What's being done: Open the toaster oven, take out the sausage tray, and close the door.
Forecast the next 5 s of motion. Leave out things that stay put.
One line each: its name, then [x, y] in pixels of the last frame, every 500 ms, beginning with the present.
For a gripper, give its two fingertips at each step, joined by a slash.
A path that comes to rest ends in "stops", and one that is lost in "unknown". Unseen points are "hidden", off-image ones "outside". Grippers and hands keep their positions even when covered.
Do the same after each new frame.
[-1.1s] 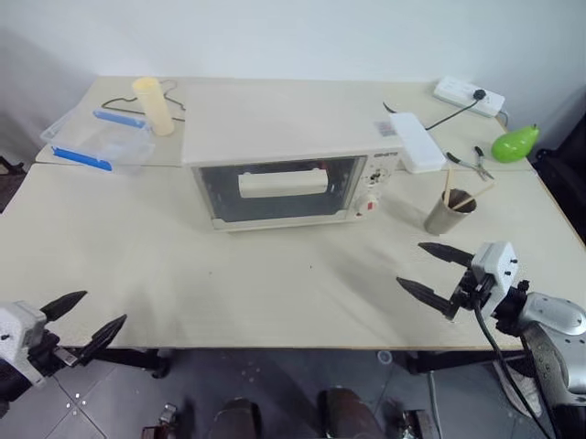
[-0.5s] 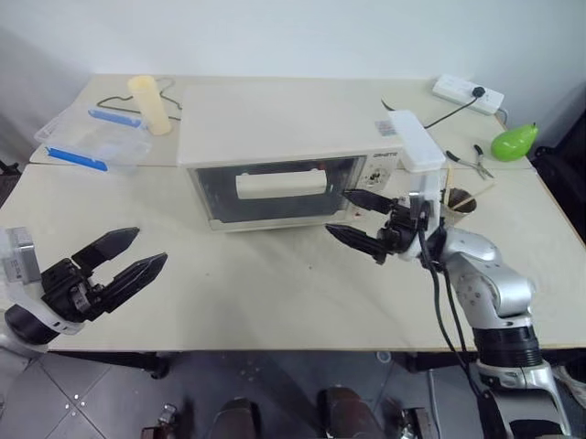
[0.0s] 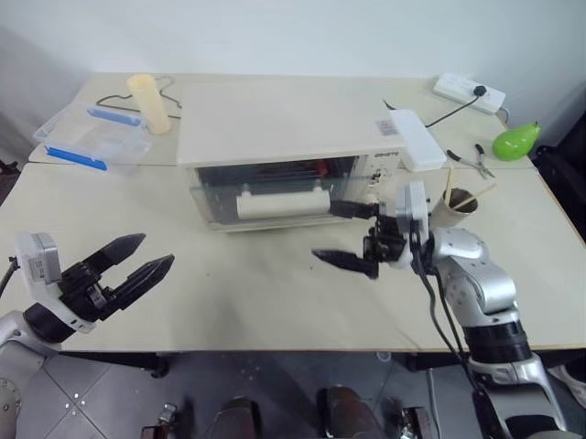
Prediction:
glass oven door with white handle: [279, 203] [285, 226] [286, 240] [286, 261] [282, 262] [274, 263] [270, 263] [268, 263] [274, 262] [288, 261] [287, 261]
metal baking tray: [278, 171] [281, 170] [282, 169] [281, 169] [276, 168] [264, 170] [259, 170] [258, 178] [268, 196] [287, 211] [287, 216]
red sausage: [320, 165] [322, 165] [324, 164] [323, 163] [319, 162] [307, 161] [302, 161] [303, 168] [315, 187] [336, 203] [337, 206]
red sausage: hidden hidden hidden hidden hidden hidden hidden [263, 160] [271, 171] [293, 186] [292, 189]
red sausage: [282, 165] [284, 164] [285, 164] [284, 163] [279, 162] [267, 163] [262, 162] [260, 166] [267, 180] [288, 196] [287, 200]
left gripper: [146, 234]/[174, 255] [178, 204]/[187, 214] [227, 221]/[226, 225] [247, 252]/[250, 258] [219, 239]/[237, 257] [199, 235]/[223, 257] [200, 208]/[223, 234] [202, 181]/[225, 208] [196, 195]/[217, 219] [195, 229]/[210, 238] [237, 219]/[237, 227]
right gripper: [323, 208]/[311, 252] [328, 240]/[318, 294] [373, 223]/[354, 272] [410, 197]/[382, 240] [314, 173]/[296, 212] [272, 172]/[268, 195] [265, 183]/[266, 188] [266, 195]/[267, 200] [278, 220]/[279, 225] [301, 239]/[302, 242] [302, 244]/[303, 248]

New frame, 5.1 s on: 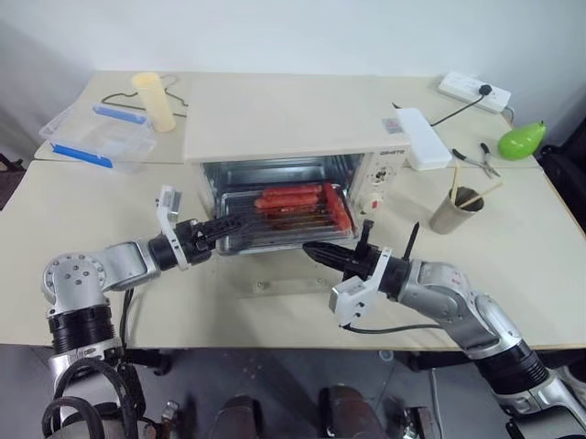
glass oven door with white handle: [287, 261] [287, 261] [288, 260] [291, 260] [296, 262] [300, 262] [300, 262] [300, 244] [303, 206] [310, 192] [323, 192]
metal baking tray: [287, 217] [290, 229] [278, 237] [235, 269] [153, 294] [99, 284] [94, 265] [97, 258] [100, 263] [144, 273] [220, 275]
red sausage: [337, 207] [340, 217] [331, 218] [285, 240] [195, 255] [137, 242] [132, 225] [135, 219] [140, 226] [189, 245] [270, 265]
red sausage: [292, 190] [290, 203] [277, 204] [231, 231] [141, 257] [79, 254] [73, 237] [75, 231] [81, 235] [133, 242] [219, 246]
red sausage: [287, 201] [286, 213] [274, 217] [229, 246] [145, 271] [87, 265] [81, 248] [84, 241] [89, 245] [138, 253] [219, 257]
left gripper: [245, 218]/[243, 225] [255, 230]/[252, 235] [245, 252]/[242, 257] [204, 291]/[203, 297] [136, 327]/[140, 332] [91, 319]/[97, 323] [87, 300]/[94, 304] [91, 292]/[97, 295] [91, 296]/[97, 300] [126, 299]/[131, 303] [194, 290]/[196, 294]
right gripper: [302, 245]/[303, 249] [307, 253]/[307, 257] [314, 260]/[314, 271] [344, 243]/[340, 275] [355, 221]/[351, 279] [354, 241]/[354, 297] [366, 257]/[366, 283] [364, 253]/[365, 256] [367, 219]/[365, 232] [382, 215]/[375, 246] [401, 235]/[392, 275]

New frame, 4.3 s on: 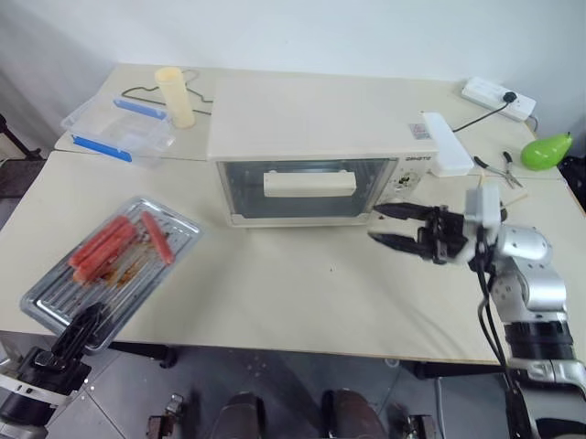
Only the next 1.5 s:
glass oven door with white handle: [305, 192] [318, 192] [331, 191] [345, 191]
metal baking tray: [114, 272] [190, 274] [266, 277] [330, 279]
red sausage: [157, 237] [237, 257] [318, 277] [386, 293]
red sausage: [99, 241] [185, 245] [271, 249] [342, 252]
red sausage: [105, 252] [186, 255] [268, 259] [335, 261]
left gripper: [99, 303]/[104, 306] [167, 294]/[170, 298] [235, 285]/[235, 289] [293, 277]/[291, 281]
right gripper: [374, 208]/[368, 234] [394, 227]/[385, 263] [413, 246]/[403, 292] [429, 261]/[417, 315]

